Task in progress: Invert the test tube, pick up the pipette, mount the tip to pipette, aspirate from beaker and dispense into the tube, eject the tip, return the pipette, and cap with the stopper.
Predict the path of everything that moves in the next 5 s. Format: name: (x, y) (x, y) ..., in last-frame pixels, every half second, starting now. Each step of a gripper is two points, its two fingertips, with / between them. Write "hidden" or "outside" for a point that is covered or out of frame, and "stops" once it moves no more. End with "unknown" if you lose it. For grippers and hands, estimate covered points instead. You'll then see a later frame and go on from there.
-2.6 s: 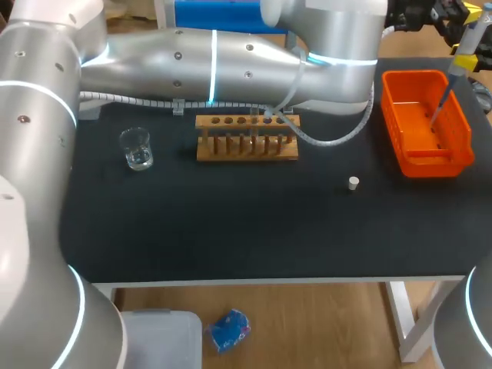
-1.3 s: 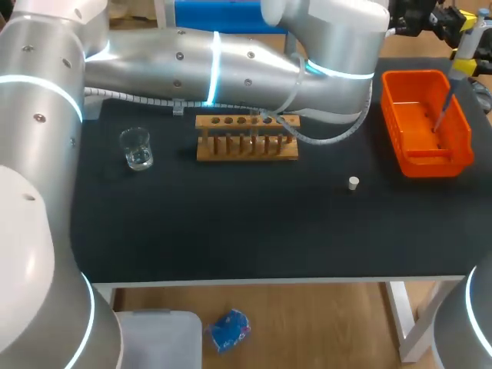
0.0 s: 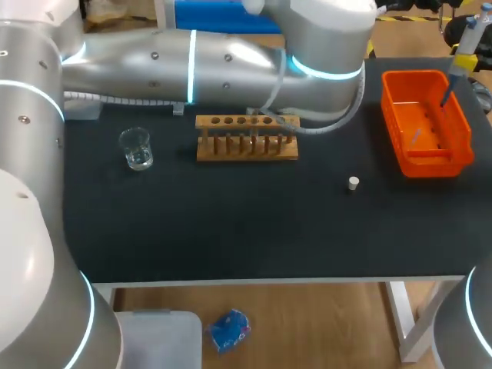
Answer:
grey and blue pipette: (467, 51) (467, 51) (467, 51) (444, 60) (424, 68) (411, 76) (385, 94) (357, 111) (340, 117) (314, 119) (289, 118)
robot's left gripper: outside outside/(449, 21) outside/(440, 22) (382, 13)/(408, 40) (334, 35)/(359, 63) (326, 36)/(349, 65) (296, 61)/(317, 90) (274, 69)/(293, 100) (271, 73)/(288, 106) (268, 82)/(284, 114) (266, 91)/(280, 122)
robot's right gripper: (452, 58)/(449, 51) (452, 58)/(449, 51) (452, 58)/(449, 51) (430, 69)/(426, 61) (403, 83)/(398, 75) (404, 84)/(399, 76) (374, 109)/(369, 100) (342, 126)/(337, 116) (333, 129)/(329, 120) (300, 133)/(295, 124) (274, 134)/(270, 125)

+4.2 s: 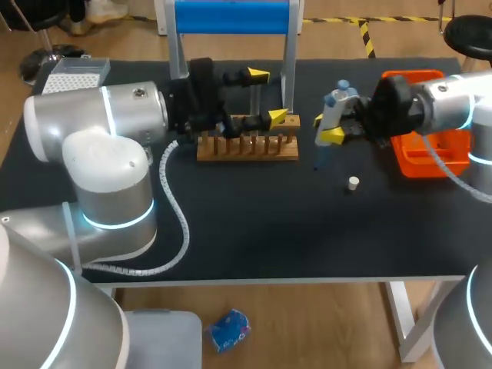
grey and blue pipette: (330, 121) (304, 118) (282, 118) (271, 115) (268, 116) (269, 117) (265, 108) (234, 80) (229, 59) (215, 47) (204, 30)
robot's left gripper: (270, 78)/(286, 110) (269, 87)/(284, 118) (265, 91)/(279, 122) (265, 92)/(280, 122) (270, 99)/(277, 115) (273, 104)/(277, 113) (268, 95)/(273, 103) (236, 64)/(242, 71) (228, 39)/(236, 45) (214, 34)/(223, 39) (202, 16)/(212, 19)
robot's right gripper: (318, 135)/(313, 125) (290, 132)/(285, 123) (268, 133)/(264, 124) (258, 131)/(254, 122) (255, 132)/(251, 123) (255, 132)/(251, 124) (262, 140)/(250, 116) (297, 131)/(284, 100) (320, 113)/(314, 84) (321, 101)/(320, 75) (309, 77)/(314, 58)

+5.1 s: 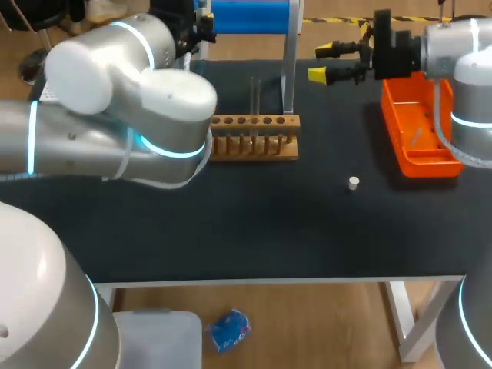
robot's left gripper: (199, 13)/(210, 16) (193, 5)/(204, 7) (192, 10)/(203, 11) (189, 12)/(200, 13) (188, 10)/(198, 11) (187, 10)/(197, 11) (187, 14)/(197, 15) (189, 19)/(199, 20) (186, 21)/(204, 22) (182, 20)/(218, 23) (197, 26)/(232, 37)
robot's right gripper: (305, 73)/(311, 54) (287, 52)/(295, 36) (272, 42)/(283, 27) (265, 41)/(277, 26) stops

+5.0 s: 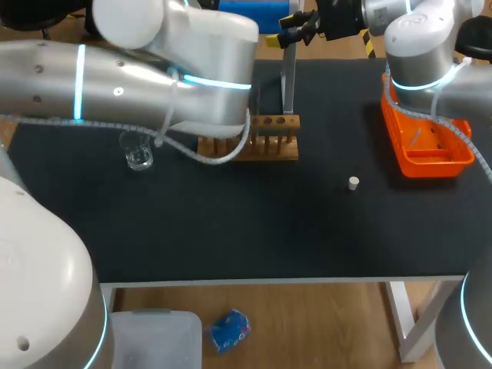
robot's left gripper: (197, 26)/(232, 37) (205, 40)/(235, 60) (213, 50)/(234, 77) (224, 57)/(239, 82) (227, 58)/(237, 81) (224, 58)/(238, 81) (231, 60)/(243, 82) (235, 64)/(247, 87) (237, 68)/(248, 91) stops
robot's right gripper: (264, 41)/(277, 26) (264, 41)/(277, 26) (265, 42)/(277, 26) (292, 68)/(303, 48) (305, 71)/(316, 50) (327, 92)/(340, 69) (349, 123)/(365, 99) (350, 123)/(366, 99) (350, 123)/(366, 99) (356, 156)/(373, 132) (353, 181)/(370, 159)

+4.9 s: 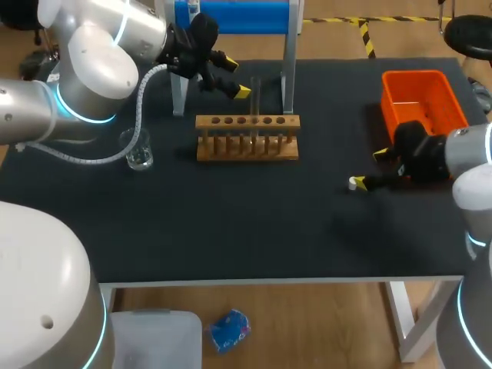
small white stopper: (354, 183) (354, 183) (354, 183) (354, 183) (354, 183) (354, 183) hidden hidden (348, 175) (342, 148) (330, 113)
robot's right gripper: (354, 181)/(371, 159) (352, 180)/(369, 159) (351, 181)/(369, 161) (351, 185)/(363, 173) (345, 186)/(356, 174) (344, 185)/(352, 176) (345, 185)/(352, 177) (347, 183)/(351, 179) (345, 177)/(349, 173) (337, 150)/(340, 145) (325, 109)/(327, 104)

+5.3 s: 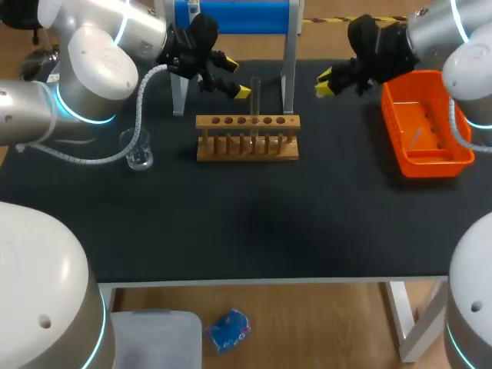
small white stopper: (320, 92) (319, 92) (294, 81) (269, 76) (257, 75) (255, 76) stops
robot's right gripper: (315, 90)/(317, 85) (316, 90)/(317, 84) (292, 78)/(292, 72) (261, 73)/(261, 67) (251, 74)/(251, 69) (250, 77)/(250, 72) (249, 80)/(249, 75) (250, 81)/(249, 76) (250, 85)/(249, 80) (251, 84)/(250, 64) (253, 79)/(252, 68)

